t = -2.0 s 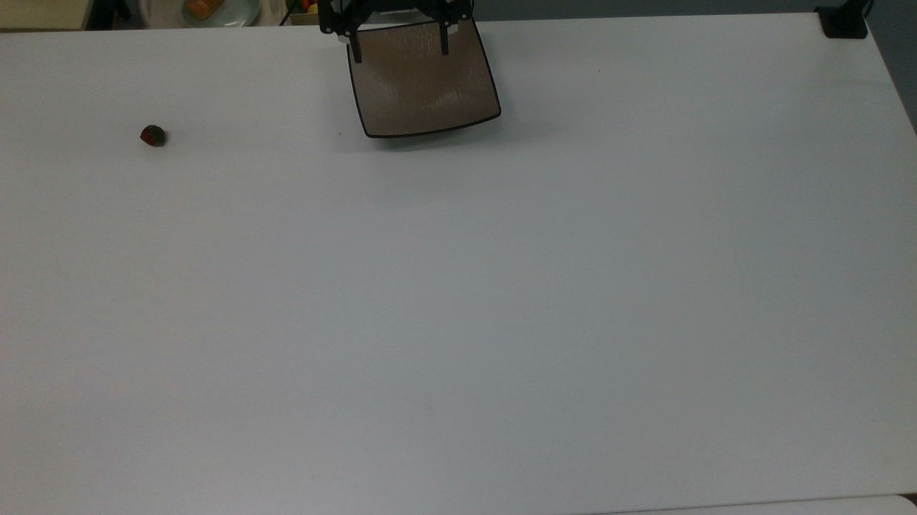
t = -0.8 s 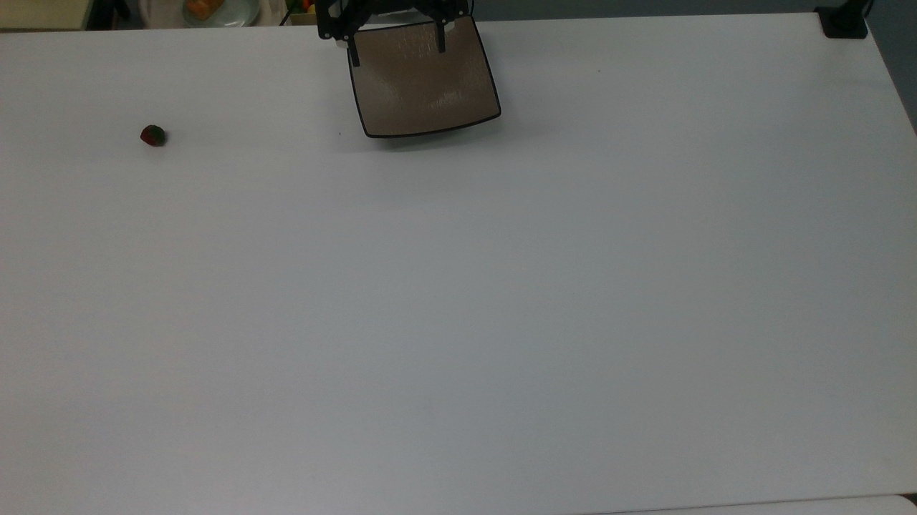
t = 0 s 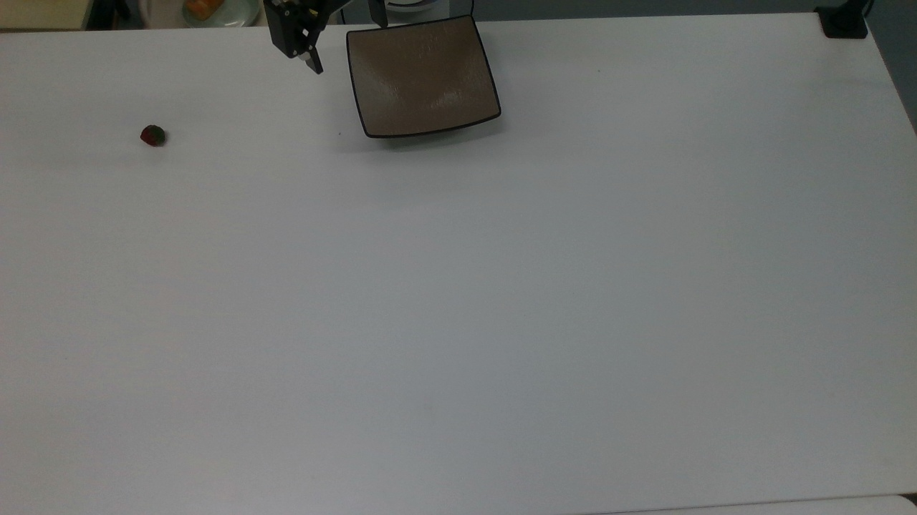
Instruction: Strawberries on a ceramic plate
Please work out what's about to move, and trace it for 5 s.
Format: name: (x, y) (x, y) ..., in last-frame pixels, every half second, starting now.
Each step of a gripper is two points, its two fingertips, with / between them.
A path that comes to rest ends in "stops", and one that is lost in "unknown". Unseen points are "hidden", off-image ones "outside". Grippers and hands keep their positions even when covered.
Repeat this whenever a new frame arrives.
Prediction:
black two-finger gripper: (319, 72)/(384, 27) (280, 70)/(348, 28) (201, 65)/(273, 25) (149, 84)/(222, 51) (130, 98)/(199, 67) (124, 125)/(190, 98) (120, 136)/(183, 111) (120, 144)/(182, 120) (128, 145)/(177, 125) (138, 143)/(171, 129) (143, 132)/(167, 123)

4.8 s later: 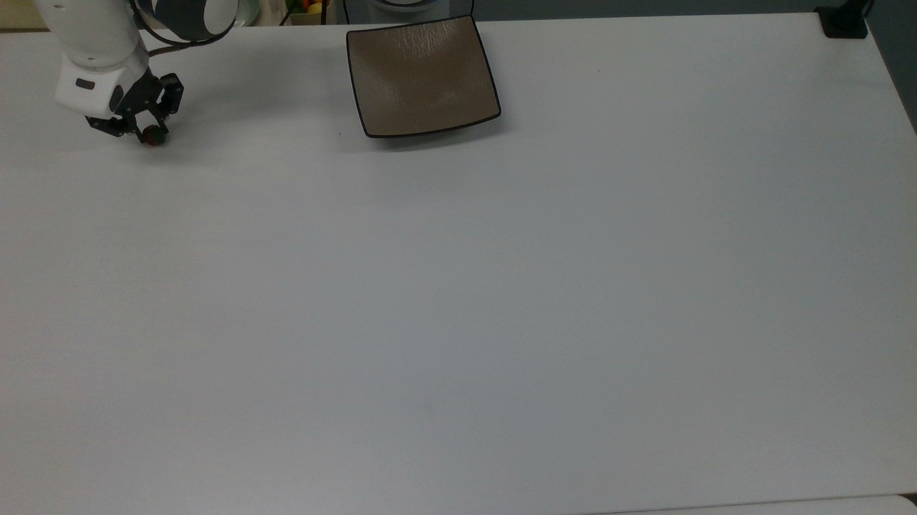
red strawberry: (153, 136) (153, 113) (164, 77) (226, 48) (318, 50) (400, 47) (449, 44) hidden hidden hidden hidden
black two-finger gripper: (143, 142)/(166, 133) (142, 120)/(167, 110) (151, 84)/(178, 73) (213, 56)/(240, 43) (306, 58)/(332, 46) (387, 53)/(413, 44) (442, 55)/(467, 49) (449, 72)/(475, 66) (443, 85)/(468, 77) (427, 89)/(452, 81) (409, 93)/(444, 82)

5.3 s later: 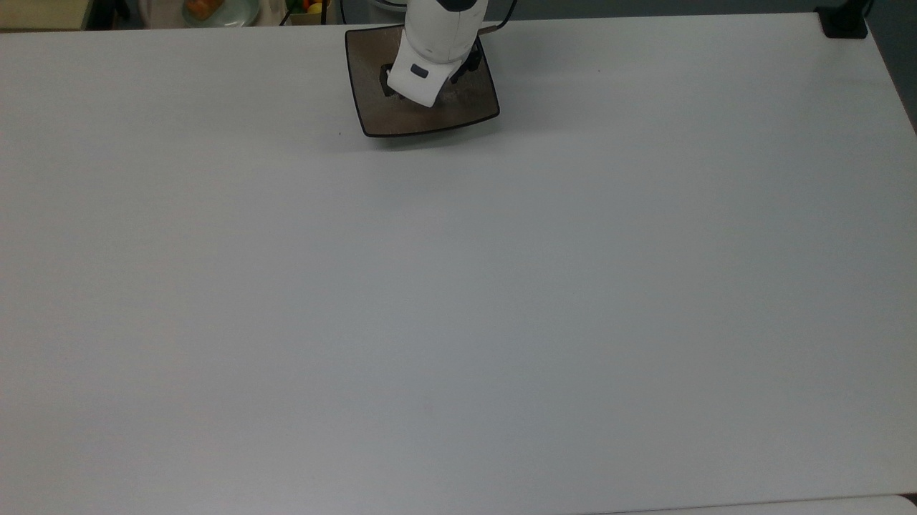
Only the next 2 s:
black two-finger gripper: (403, 97)/(451, 82) (400, 92)/(461, 75) (397, 61)/(470, 48) (386, 40)/(469, 34) (378, 46)/(464, 40)

